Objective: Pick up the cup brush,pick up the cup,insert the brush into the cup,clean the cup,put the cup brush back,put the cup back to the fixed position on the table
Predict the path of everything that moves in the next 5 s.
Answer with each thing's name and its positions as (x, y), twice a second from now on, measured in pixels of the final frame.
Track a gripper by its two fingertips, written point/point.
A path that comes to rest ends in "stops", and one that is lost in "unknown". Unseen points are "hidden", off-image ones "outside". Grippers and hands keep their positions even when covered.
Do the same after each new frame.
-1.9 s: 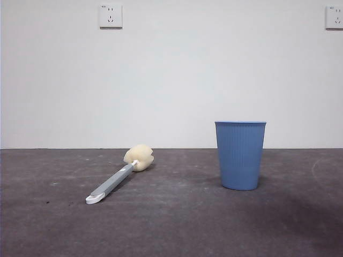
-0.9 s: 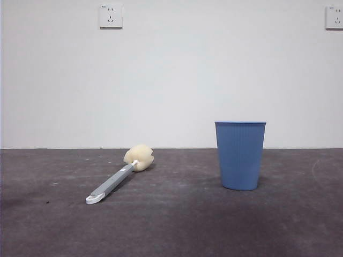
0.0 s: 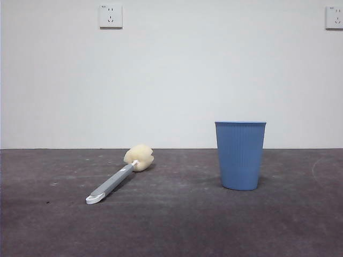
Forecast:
sponge cup brush with grey handle: (122, 173) (122, 173) (122, 173) (122, 173) (122, 173) (122, 173) (128, 174) (123, 120) (89, 54) (86, 59) (85, 61)
left gripper: outside outside outside (13, 79)/(48, 48) (73, 147)/(115, 141) (75, 189)/(111, 192) (89, 195)/(102, 199) (78, 132)/(92, 135) (31, 59)/(44, 63) (21, 60)/(33, 65) (15, 61)/(27, 66)
right gripper: outside outside outside outside outside outside outside outside (300, 49)/(336, 57) (245, 119)/(293, 124) (219, 151)/(270, 154)

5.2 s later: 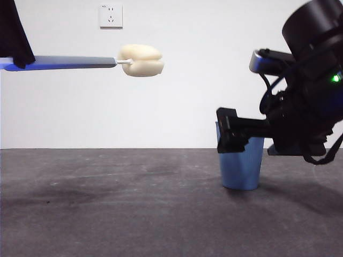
sponge cup brush with grey handle: (85, 62) (85, 62) (89, 67) (100, 80) (117, 97) (133, 117) (152, 134) (142, 142) (111, 140) (122, 142) (158, 153)
blue ribbed plastic cup: (240, 155) (243, 153) (259, 138) (297, 113) (298, 122) (279, 134) (263, 138) (260, 141) (260, 142) (258, 141) (257, 139)
left gripper: (15, 61)/(26, 66) (15, 61)/(26, 66) (7, 66)/(17, 72) (0, 73)/(5, 79) outside outside (25, 126)/(34, 134) (55, 135)/(62, 143) outside outside (53, 155)/(60, 165)
right gripper: (219, 150)/(269, 152) (221, 146)/(260, 148) (239, 135)/(274, 130) (286, 123)/(307, 98) (303, 144)/(301, 101) (284, 161)/(272, 111) (268, 169)/(254, 115) (265, 173)/(250, 117) (264, 174)/(250, 117) (262, 173)/(248, 116) (261, 171)/(247, 115)

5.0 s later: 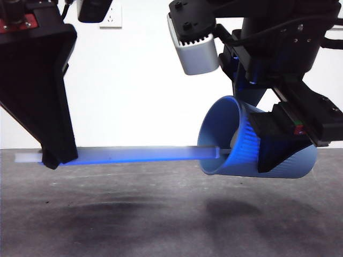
sponge cup brush with grey handle: (160, 154) (119, 142) (50, 108) (64, 52) (110, 100) (125, 172) stops
blue ribbed plastic cup: (257, 139) (253, 141) (250, 139) (248, 91) (274, 14) (307, 0) (302, 8) (253, 60) (238, 132) (238, 150) (239, 153)
left gripper: (53, 155)/(60, 165) outside outside outside (84, 122)/(99, 125) (96, 190)/(113, 193) (97, 187)/(127, 186) (82, 129)/(125, 116) (42, 52)/(78, 24) (36, 53)/(71, 25) (36, 53)/(71, 25)
right gripper: (261, 171)/(247, 115) (256, 173)/(244, 116) (245, 168)/(250, 115) (226, 102)/(265, 72) outside outside outside (227, 51)/(278, 58) (217, 125)/(256, 128) (218, 146)/(255, 145) (218, 155)/(260, 153)

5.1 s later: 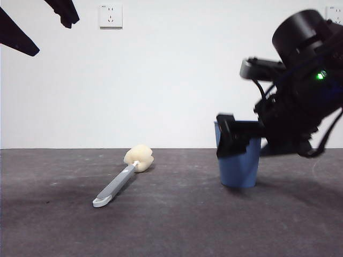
left gripper: (36, 53)/(71, 25) (38, 52)/(73, 24) (45, 46)/(74, 22) (52, 34)/(58, 32) (47, 21)/(53, 19) outside outside outside outside outside outside
right gripper: (218, 156)/(261, 154) (242, 103)/(288, 113) (298, 2)/(324, 35) (319, 8)/(324, 15) stops

